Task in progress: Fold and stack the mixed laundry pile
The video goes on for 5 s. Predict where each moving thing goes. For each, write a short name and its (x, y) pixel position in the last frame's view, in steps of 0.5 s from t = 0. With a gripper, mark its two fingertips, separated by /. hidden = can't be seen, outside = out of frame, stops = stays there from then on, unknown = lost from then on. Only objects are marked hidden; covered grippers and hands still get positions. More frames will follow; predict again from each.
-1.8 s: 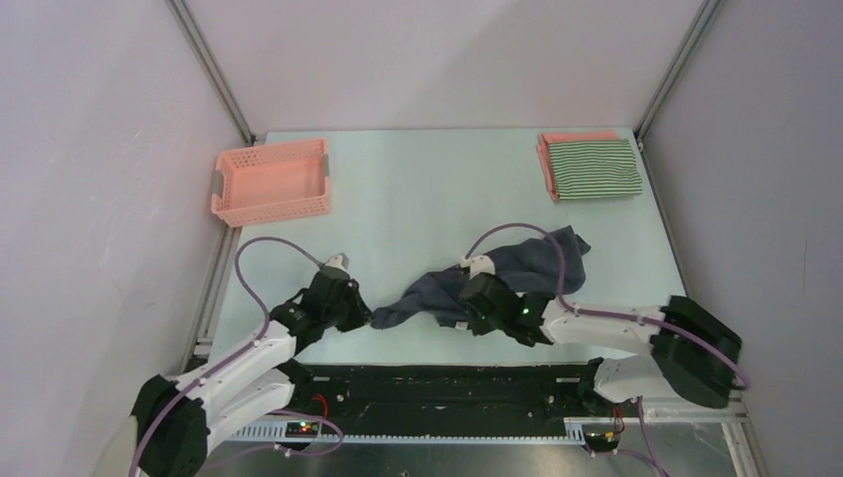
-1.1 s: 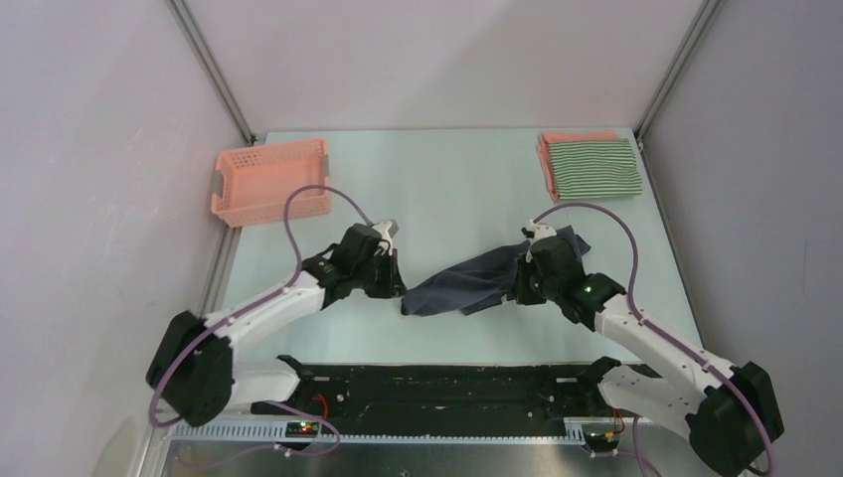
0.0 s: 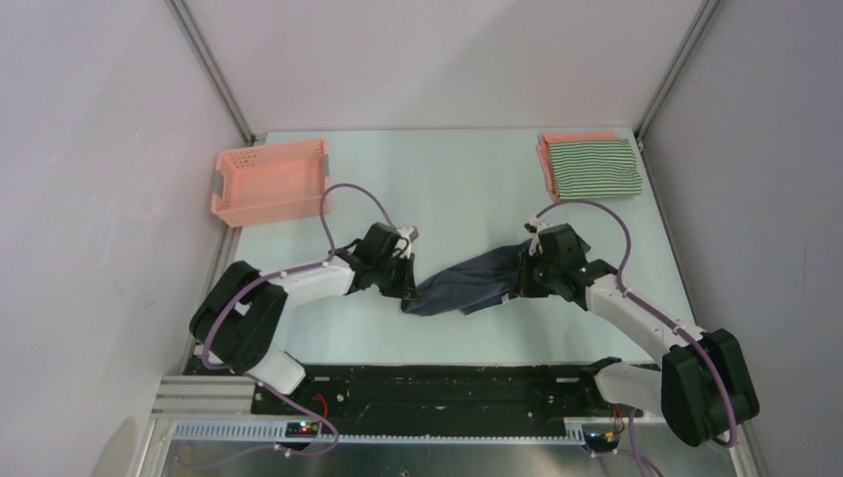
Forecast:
dark blue-grey towel: (499, 271) (494, 237) (466, 195) (438, 216) (458, 231) (456, 222) (453, 225) (452, 245) (452, 260) (452, 266) (452, 269)
robot's left gripper: (418, 296)/(418, 296) (402, 225)/(402, 225) (360, 106)/(360, 106) (333, 152)/(333, 152) (372, 89)/(372, 89) (397, 93)/(397, 93) (395, 89)/(395, 89) (394, 159)/(394, 159) (392, 205)/(392, 205) (391, 237)/(391, 237) (393, 248)/(393, 248)
robot's right gripper: (513, 290)/(513, 290) (521, 236)/(521, 236) (557, 120)/(557, 120) (601, 167)/(601, 167) (563, 88)/(563, 88) (527, 102)/(527, 102) (520, 101)/(520, 101) (514, 158)/(514, 158) (520, 199)/(520, 199) (518, 236)/(518, 236) (520, 256)/(520, 256)

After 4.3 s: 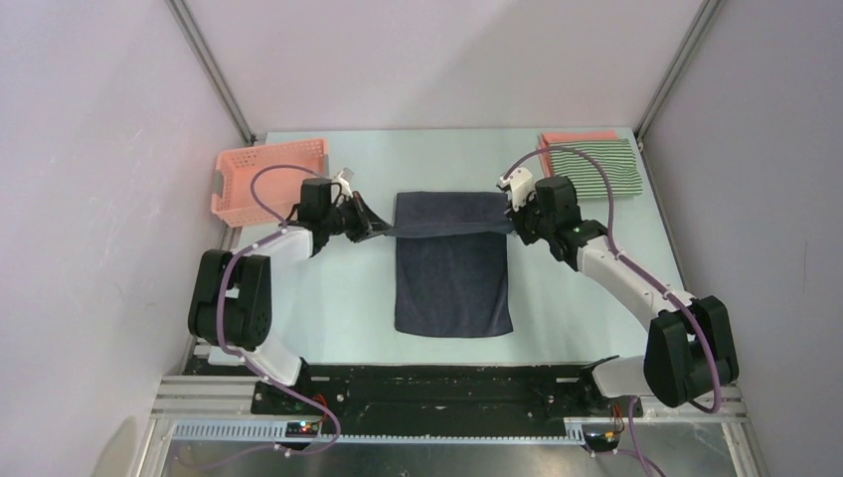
dark blue-grey towel: (452, 265) (452, 268) (452, 271) (452, 273) (452, 276) stops
robot's left gripper: (391, 228)/(391, 228) (391, 244)/(391, 244) (398, 281)/(398, 281) (395, 263)/(395, 263) (395, 309)/(395, 309) (397, 310)/(397, 310) (396, 302)/(396, 302) (391, 325)/(397, 323) (401, 302)/(409, 301) (405, 322)/(410, 321) (395, 328)/(399, 328)
robot's right gripper: (517, 223)/(517, 223) (519, 249)/(519, 249) (520, 283)/(520, 283) (521, 277)/(521, 277) (519, 314)/(519, 314) (519, 317)/(519, 317) (521, 307)/(521, 307) (519, 325)/(524, 324) (507, 311)/(511, 311) (481, 321)/(483, 321) (479, 336)/(481, 336)

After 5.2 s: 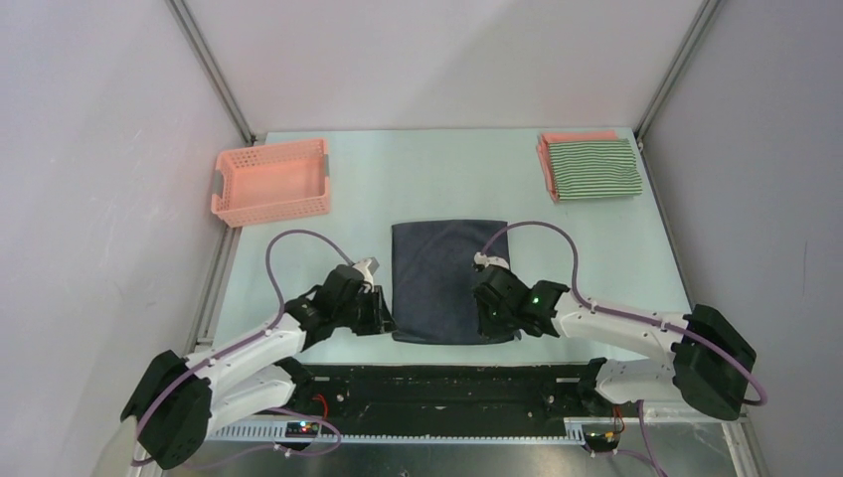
dark blue-grey towel: (452, 282) (453, 283) (453, 283) (453, 283) (453, 283) (453, 283) (453, 283) (455, 259) (456, 212) (456, 176) (459, 188)
robot's left gripper: (392, 327)/(397, 327) (393, 317)/(400, 316) (379, 239)/(391, 237) (387, 221)/(402, 222) (387, 229)/(402, 232) (388, 224)/(402, 226) (392, 225)/(401, 227) (397, 222)/(397, 222) (386, 165)/(386, 165) (381, 135)/(381, 135) (374, 141)/(374, 141)
robot's right gripper: (481, 331)/(483, 331) (495, 340)/(497, 339) (502, 256)/(511, 255) (505, 221)/(515, 215) (501, 222)/(509, 215) (501, 224)/(507, 219) (501, 224)/(507, 218) (504, 219)/(504, 219) (522, 146)/(522, 146) (540, 128)/(540, 128) (552, 129)/(552, 129)

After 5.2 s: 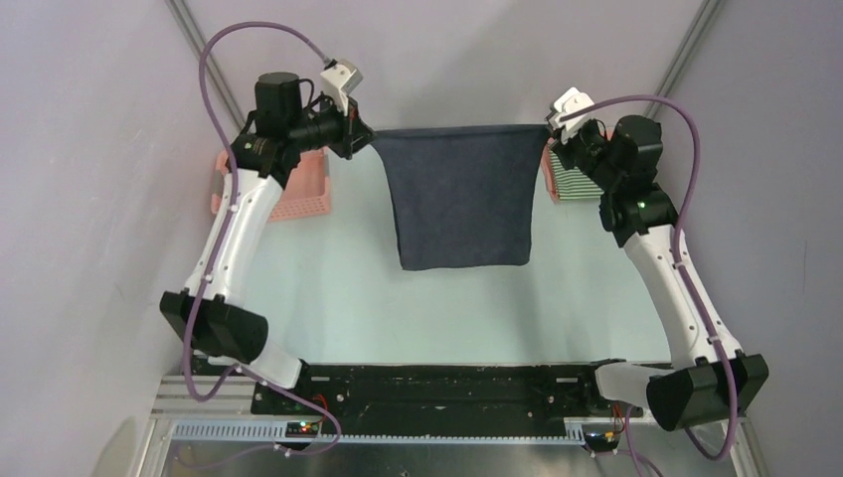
dark blue-grey towel: (461, 195) (457, 181) (456, 246) (452, 251) (454, 239) (455, 244) (456, 252) (456, 258) stops
robot's left gripper: (376, 134)/(376, 134) (375, 160)/(375, 160) (373, 179)/(373, 179) (396, 190)/(396, 190) (400, 177)/(400, 177) (399, 197)/(399, 197) (402, 216)/(402, 216) (393, 243)/(393, 243) (396, 264)/(396, 264) (396, 265)/(396, 265) (389, 281)/(394, 282)
robot's right gripper: (550, 125)/(550, 125) (545, 150)/(545, 150) (545, 177)/(545, 177) (513, 199)/(513, 199) (515, 174)/(515, 174) (515, 189)/(515, 189) (517, 218)/(517, 218) (520, 234)/(520, 234) (518, 260)/(518, 260) (520, 264)/(520, 264) (517, 290)/(523, 288)

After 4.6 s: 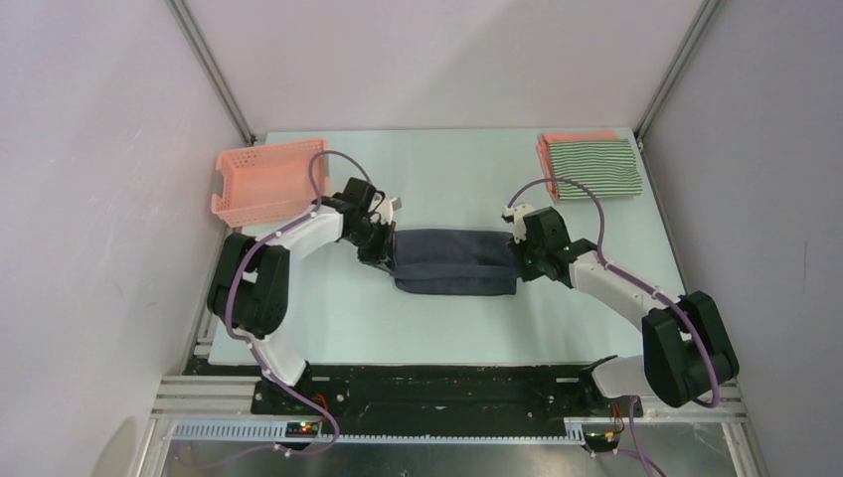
dark blue-grey towel: (456, 262) (456, 264) (456, 266) (456, 266) (456, 266) (456, 267) (456, 268) (455, 267) (467, 248) (494, 214) (515, 193)
robot's left gripper: (396, 271)/(396, 271) (386, 278)/(393, 278) (416, 275)/(419, 275) (405, 274)/(410, 274) (395, 284)/(397, 284) (384, 281)/(386, 281) (384, 251)/(390, 251) (379, 245)/(386, 245) (366, 244)/(374, 243) stops
robot's right gripper: (520, 270)/(520, 270) (514, 285)/(521, 283) (495, 274)/(499, 274) (507, 280)/(514, 282) (515, 295)/(520, 297) (520, 296)/(525, 298) (509, 269)/(523, 275) (501, 260)/(507, 263) (507, 237)/(507, 237) (528, 179)/(528, 179) (561, 159)/(561, 159)

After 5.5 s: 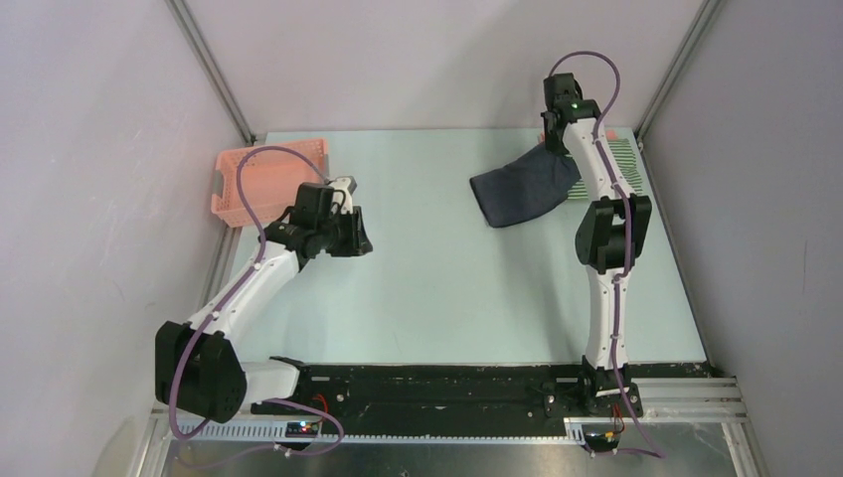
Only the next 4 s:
dark blue-grey towel: (527, 186) (539, 181) (559, 179) (575, 174) (589, 173) stops
robot's left gripper: (361, 247)/(370, 247) (361, 247)/(370, 247) (362, 248)/(371, 248) (362, 248)/(372, 248) (362, 250)/(373, 250) (359, 247)/(374, 247) (344, 214)/(377, 217) (343, 220)/(374, 230) (347, 226)/(377, 237)
robot's right gripper: (564, 152)/(564, 152) (579, 145)/(579, 145) (608, 153)/(608, 153) (628, 146)/(628, 146) (642, 159)/(649, 160) (629, 160)/(660, 168) (584, 175)/(623, 188) (553, 237)/(588, 247) (549, 245)/(579, 256)

